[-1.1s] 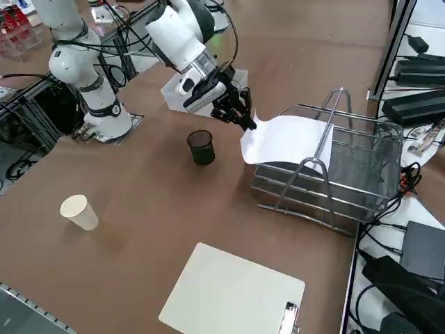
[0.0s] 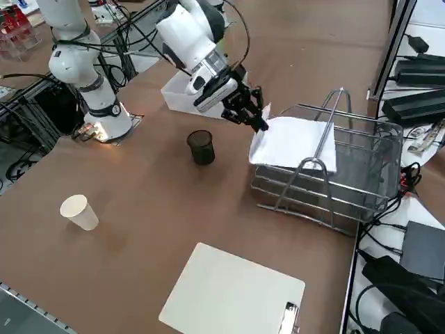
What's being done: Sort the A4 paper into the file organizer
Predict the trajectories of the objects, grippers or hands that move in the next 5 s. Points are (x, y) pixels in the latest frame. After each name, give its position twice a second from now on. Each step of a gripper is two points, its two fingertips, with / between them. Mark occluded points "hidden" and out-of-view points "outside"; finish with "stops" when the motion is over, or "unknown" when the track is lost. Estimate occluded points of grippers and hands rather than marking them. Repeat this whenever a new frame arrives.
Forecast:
white A4 paper sheet: (293, 143) (299, 144) (305, 145) (310, 146) (315, 147) stops
gripper: (263, 131)/(264, 131) (273, 134)/(273, 133) (281, 129)/(281, 129) (283, 127)/(283, 126) (280, 130)/(283, 129) (272, 131)/(291, 120) (261, 122)/(288, 106) (245, 105)/(275, 89) (228, 82)/(254, 65) (211, 81)/(226, 61) (204, 63)/(216, 43)

